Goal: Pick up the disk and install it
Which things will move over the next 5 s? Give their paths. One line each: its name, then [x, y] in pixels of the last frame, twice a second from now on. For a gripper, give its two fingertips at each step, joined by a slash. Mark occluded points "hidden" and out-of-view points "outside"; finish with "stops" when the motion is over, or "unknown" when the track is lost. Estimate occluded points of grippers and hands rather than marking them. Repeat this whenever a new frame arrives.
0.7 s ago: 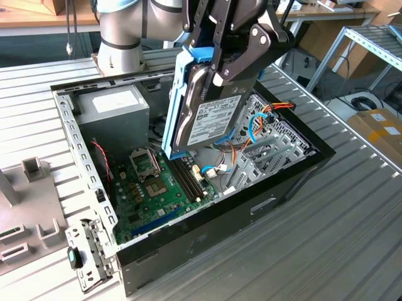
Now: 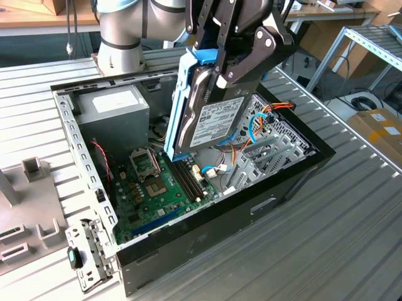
hard disk in blue caddy: [214, 100] [217, 102] [220, 104] [223, 106] [226, 107] [228, 108] [231, 110] [234, 111] [236, 113] [239, 114] [243, 116]
gripper: [203, 85]/[215, 101] [206, 87]/[218, 102] [208, 87]/[220, 103] [211, 89]/[224, 105] [214, 90]/[227, 106] [216, 91]/[229, 107] [218, 92]/[231, 108] [221, 94]/[234, 110] [223, 95]/[236, 111] [226, 97]/[240, 114] [230, 98]/[244, 114]

